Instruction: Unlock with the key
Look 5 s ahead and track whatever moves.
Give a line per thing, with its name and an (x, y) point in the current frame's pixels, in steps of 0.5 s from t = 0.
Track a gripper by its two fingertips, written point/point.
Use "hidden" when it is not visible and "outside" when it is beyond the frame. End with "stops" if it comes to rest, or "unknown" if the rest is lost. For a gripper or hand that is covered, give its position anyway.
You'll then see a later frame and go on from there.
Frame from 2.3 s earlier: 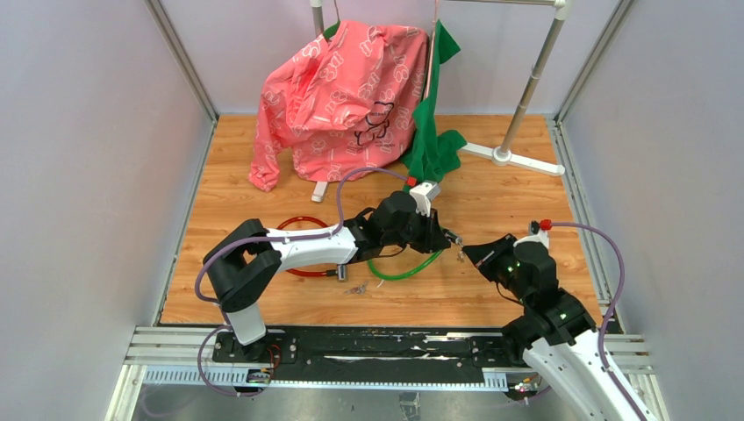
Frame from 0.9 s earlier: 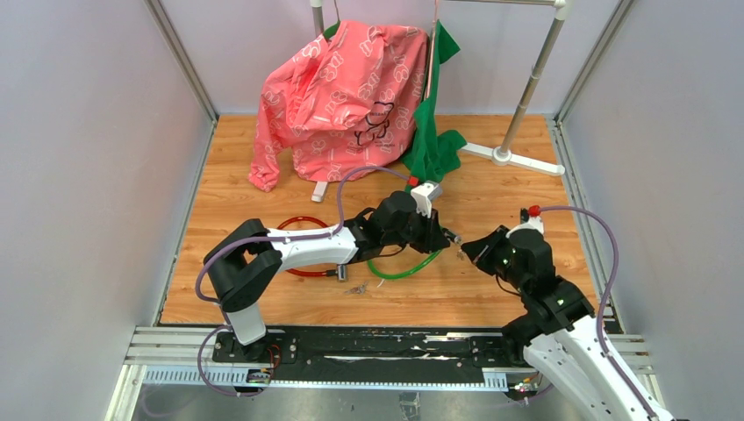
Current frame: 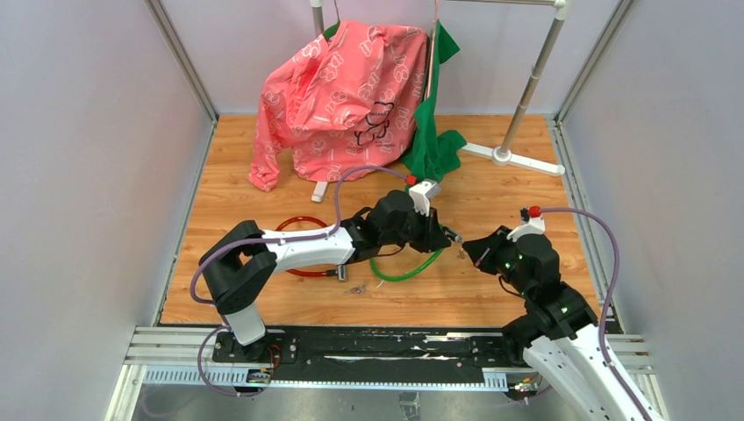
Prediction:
small silver keys: (462, 249) (460, 247) hidden hidden (470, 256) (467, 261) (465, 262) stops
robot's right gripper: (465, 244)/(465, 244) (462, 240)/(462, 240) (455, 241)/(473, 248) (469, 255)/(484, 260) (469, 260)/(479, 264) (468, 262)/(477, 265) (462, 261)/(477, 267) (461, 262)/(471, 267) (466, 262)/(471, 265) (465, 257)/(468, 259) (464, 259)/(464, 259)

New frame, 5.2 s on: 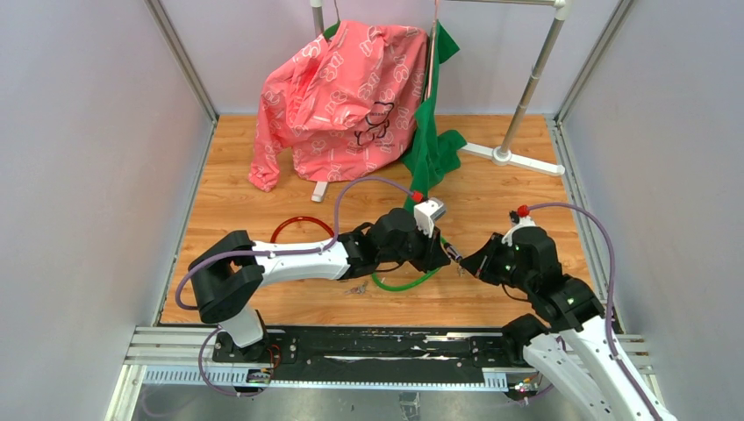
green cable lock: (413, 258) (416, 260) (420, 261) (415, 262) (417, 260) (417, 259) (406, 260) (390, 260) stops
small silver keys: (459, 265) (464, 257) (464, 256) (459, 261) (462, 260) (461, 261) (449, 262) (436, 260) (425, 259) stops
robot's left gripper: (449, 259)/(450, 260) (451, 256)/(453, 257) (452, 255)/(454, 256) (450, 258)/(452, 259) (450, 254)/(452, 255) (450, 256)/(452, 257) (438, 254)/(440, 256) (423, 254)/(424, 255) (417, 256)/(418, 257) stops
robot's right gripper: (463, 262)/(463, 262) (466, 256)/(466, 256) (466, 253)/(466, 253) (463, 259)/(463, 259) (460, 256)/(460, 256) (461, 243)/(459, 267) (473, 241)/(498, 250) (453, 258)/(481, 248) (430, 276)/(445, 250) (435, 270)/(444, 252) (428, 266)/(434, 254)

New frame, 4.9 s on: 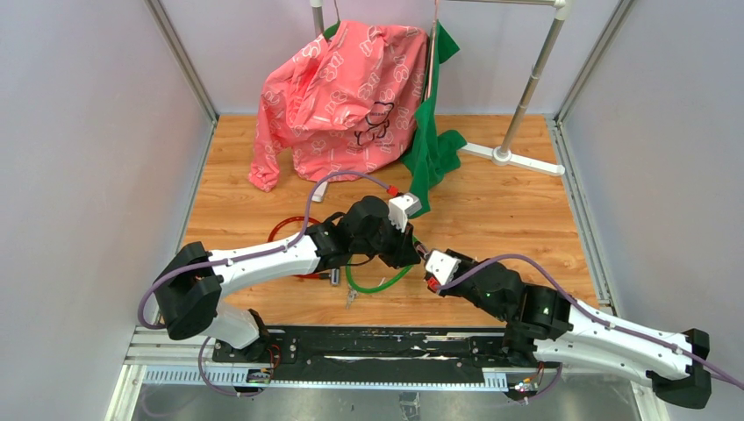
small silver keys: (427, 259) hidden (429, 255) (432, 254) (438, 253) (444, 253) (441, 251) hidden hidden (440, 255) (440, 256)
robot's left gripper: (418, 258)/(420, 259) (419, 258)/(420, 260) (418, 256)/(420, 257) (420, 249)/(422, 250) (428, 252)/(429, 253) stops
robot's right gripper: (429, 266)/(435, 252) (428, 262)/(432, 255) (429, 258)/(430, 257) (430, 251)/(430, 251) (438, 256)/(439, 256) (441, 264)/(463, 256) (437, 260)/(451, 253) (440, 255)/(445, 252) (444, 253)/(444, 253) stops

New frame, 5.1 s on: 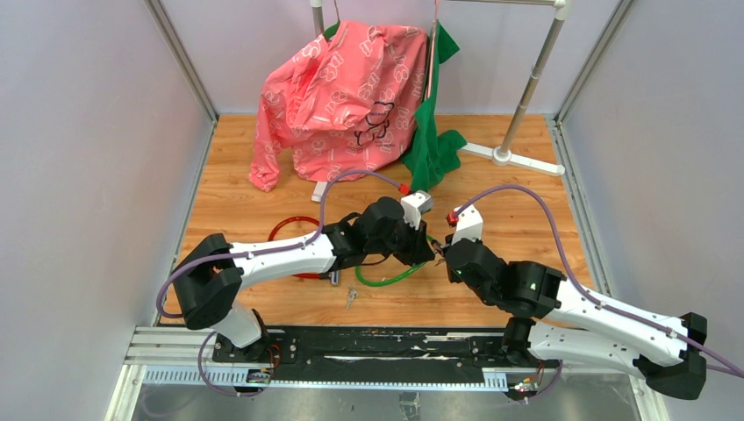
green cable lock: (398, 254) (411, 245) (425, 237) (422, 235) (417, 236) (413, 236) (412, 228) (412, 219) stops
small silver keys: (441, 256) hidden hidden hidden hidden hidden hidden (465, 228) hidden hidden hidden
robot's left gripper: (432, 255)/(434, 256) (457, 247)/(459, 248) (451, 245)/(452, 247) (435, 249)/(436, 250) (407, 265)/(419, 274) (386, 251)/(411, 268) (329, 247)/(360, 258) (308, 250)/(338, 255) (310, 256)/(338, 259) (313, 263)/(338, 264) (317, 267)/(340, 265)
robot's right gripper: (448, 252)/(448, 252) (469, 257)/(469, 257) (476, 249)/(476, 249) (474, 248)/(474, 248) (468, 248)/(468, 248) (464, 235)/(464, 235) (462, 221)/(462, 221) (464, 206)/(476, 207) (472, 196)/(496, 200) (428, 240)/(454, 235) (394, 294)/(415, 278)

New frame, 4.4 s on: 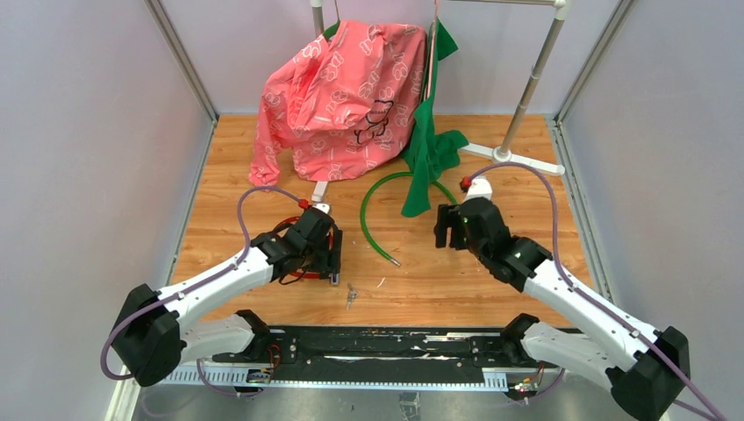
small silver keys: (351, 297) (351, 297) (351, 297) (351, 297) (351, 297) (351, 297) (352, 297) (353, 298) (355, 298) (371, 283) (378, 277)
robot's left gripper: (313, 262)/(339, 264) (317, 268)/(339, 267) (300, 259)/(323, 255) (288, 255)/(313, 252) (281, 242)/(308, 240) (274, 236)/(304, 238) (274, 236)/(304, 238) (274, 237)/(304, 238) (276, 237)/(305, 239) (293, 245)/(319, 247) (337, 243)/(351, 245)
robot's right gripper: (437, 228)/(463, 225) (401, 285)/(423, 271) (363, 294)/(380, 281) (351, 298)/(365, 288) (352, 299)/(366, 290) (348, 298)/(362, 290) (351, 296)/(360, 290) (350, 294)/(352, 293) (351, 295)/(351, 295) (370, 285)/(370, 285) (382, 273)/(382, 273)

